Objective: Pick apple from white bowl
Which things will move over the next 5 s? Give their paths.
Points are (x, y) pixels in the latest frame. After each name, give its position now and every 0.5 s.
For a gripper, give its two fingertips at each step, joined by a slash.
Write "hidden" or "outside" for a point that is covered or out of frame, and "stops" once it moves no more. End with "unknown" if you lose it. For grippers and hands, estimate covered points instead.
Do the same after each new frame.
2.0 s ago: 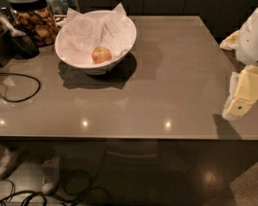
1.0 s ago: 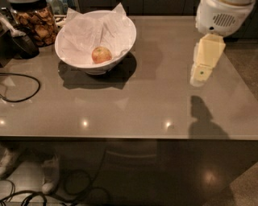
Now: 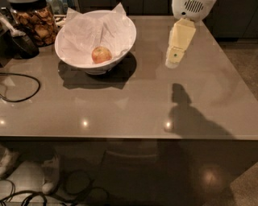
robot gripper: (171, 66)/(171, 46) (159, 61)/(159, 42) (146, 56)/(146, 37) (135, 52)/(135, 33) (124, 46)/(124, 29) (119, 41)/(120, 24) (114, 37)/(115, 21) (110, 37)/(111, 21) (106, 37)/(107, 21) (102, 40)/(103, 25) (99, 43)/(100, 28)

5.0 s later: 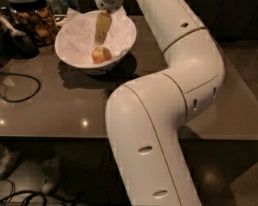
robot gripper: (99, 43)/(100, 28) (98, 47)/(99, 31) (98, 50)/(99, 35) (99, 52)/(100, 37) (100, 54)/(100, 39) (100, 56)/(100, 41) (99, 58)/(99, 43) (99, 60)/(98, 44) (98, 62)/(98, 46) (99, 63)/(99, 47) (99, 64)/(99, 48)

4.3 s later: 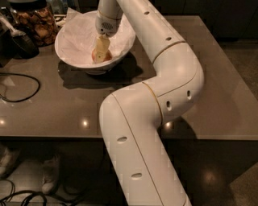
red-yellow apple: (102, 56) (102, 56) (102, 56) (102, 56) (102, 56) (101, 56) (101, 56) (101, 49) (96, 45) (88, 41) (81, 37)
robot gripper: (98, 62)/(98, 47) (99, 63)/(99, 48) (100, 64)/(100, 49) (100, 65)/(100, 50) (101, 65)/(101, 51) (101, 65)/(101, 52) (101, 64)/(101, 54) (100, 58)/(100, 47) (95, 55)/(95, 42) (88, 52)/(89, 39) (82, 50)/(83, 35)

